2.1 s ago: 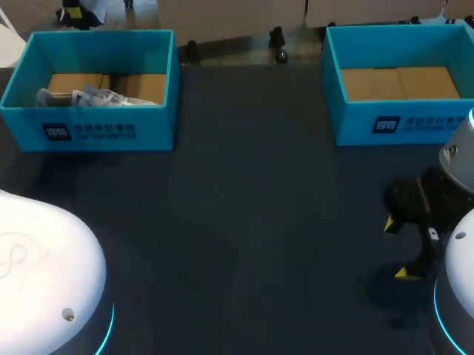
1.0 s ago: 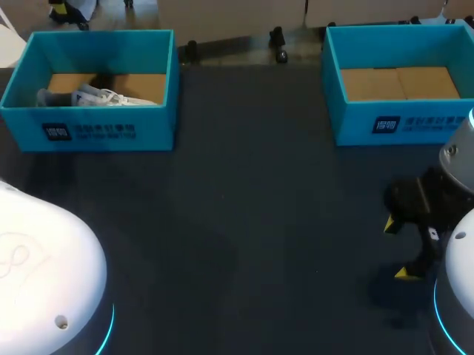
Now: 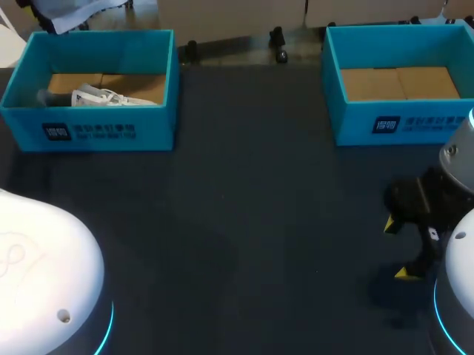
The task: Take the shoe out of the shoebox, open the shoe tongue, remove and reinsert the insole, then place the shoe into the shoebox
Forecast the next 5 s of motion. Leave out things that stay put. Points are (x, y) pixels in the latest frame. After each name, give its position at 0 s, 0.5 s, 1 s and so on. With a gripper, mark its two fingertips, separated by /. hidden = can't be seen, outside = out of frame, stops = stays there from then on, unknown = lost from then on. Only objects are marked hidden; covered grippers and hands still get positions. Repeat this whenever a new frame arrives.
beige and white sneaker: (80, 5) (86, 10) (80, 25) (82, 30) (87, 34) (91, 40) (93, 47) (93, 51) (96, 58) (103, 62) (107, 66)
robot's left gripper: (39, 12)/(33, 14) (31, 17)/(24, 18) (21, 32)/(14, 32) (22, 32)/(15, 32) (32, 35)/(25, 34) (36, 41)/(29, 40) (38, 47)/(31, 46) (38, 52)/(31, 51) (42, 59)/(36, 58) (50, 62)/(44, 61) (54, 66)/(48, 65)

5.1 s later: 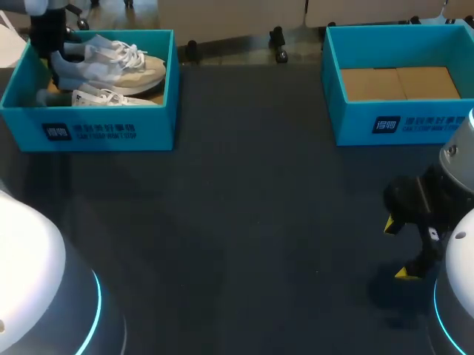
beige and white sneaker: (108, 67) (108, 71) (107, 76) stops
robot's left gripper: (56, 67)/(49, 66) (57, 70)/(51, 69) (57, 76)/(51, 75) (58, 79)/(52, 78) (61, 79)/(52, 78) (68, 75)/(46, 74) (64, 59)/(36, 59) (56, 52)/(21, 53) (40, 58)/(3, 58) (37, 64)/(0, 64) (38, 84)/(1, 83)

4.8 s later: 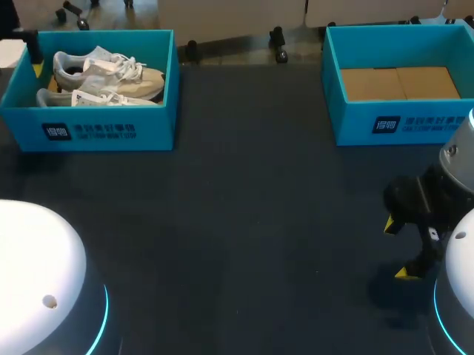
white sneaker with black logo: (98, 109) (98, 109) (98, 109) (98, 109) (98, 109) (98, 109) (98, 109) (99, 110) (98, 109) (95, 105) (92, 98)
robot's left gripper: (37, 76)/outside (44, 93)/(7, 92) (53, 96)/(17, 95) (56, 100)/(23, 100) (59, 106)/(28, 105) (61, 112)/(31, 111) (59, 118)/(31, 117) (53, 122)/(36, 121) (48, 121)/(39, 121) (42, 117)/(33, 117) (39, 108)/(31, 109)

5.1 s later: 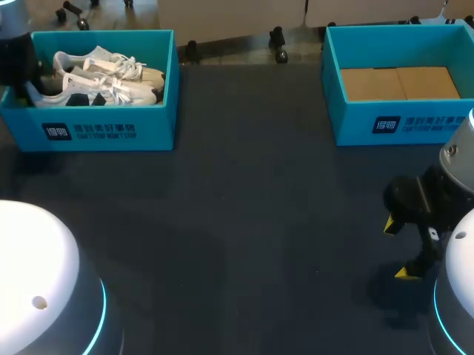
white sneaker with black logo: (92, 97) (91, 89) (92, 84) (82, 71) (72, 58) (56, 67) (41, 81) (43, 104) (68, 157) (99, 193) (120, 219)
robot's left gripper: (39, 106)/(31, 106) (37, 96)/(29, 96) (37, 91)/(29, 91) (32, 80)/(24, 81) (16, 64)/(8, 65) outside outside outside outside (26, 202)/(15, 202) (32, 206)/(22, 207)

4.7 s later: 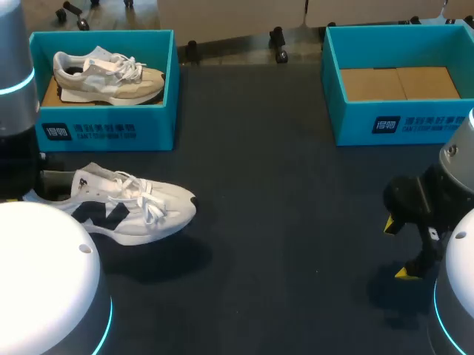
white sneaker with black logo: (111, 207) (125, 227) (168, 247) (206, 254) (225, 255) (243, 255) (262, 255) (277, 255) stops
robot's left gripper: (33, 206)/(22, 206) (41, 221)/(30, 222) (91, 250)/(81, 251) (128, 256)/(118, 257) (149, 257)/(140, 258) (174, 254)/(165, 256) (201, 254)/(193, 255) (208, 253)/(200, 254) (211, 253)/(198, 254) (224, 252)/(187, 253) (222, 241)/(178, 243)

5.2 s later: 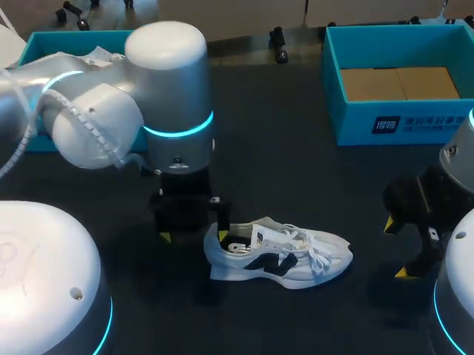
robot's left gripper: (217, 236)/(173, 238) (199, 225)/(152, 229) (185, 205)/(140, 225) (181, 199)/(139, 223) (164, 188)/(133, 218) (151, 213)/(131, 245) (143, 229)/(127, 263) (144, 239)/(129, 274) (144, 234)/(132, 268) (150, 240)/(138, 273) (153, 238)/(144, 271)

